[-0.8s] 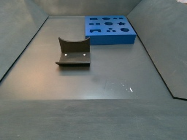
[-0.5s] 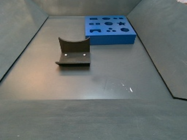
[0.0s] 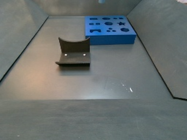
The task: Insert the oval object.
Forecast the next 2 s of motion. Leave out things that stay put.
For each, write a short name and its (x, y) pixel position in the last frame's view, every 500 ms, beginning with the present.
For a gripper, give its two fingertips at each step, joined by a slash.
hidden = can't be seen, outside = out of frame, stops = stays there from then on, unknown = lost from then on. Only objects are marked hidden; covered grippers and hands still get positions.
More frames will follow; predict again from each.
light blue oval peg: (102, 1) (103, 3) (105, 6) (106, 9) (108, 13)
robot gripper: outside outside outside (109, 7)/(105, 6) (110, 12)/(106, 11)

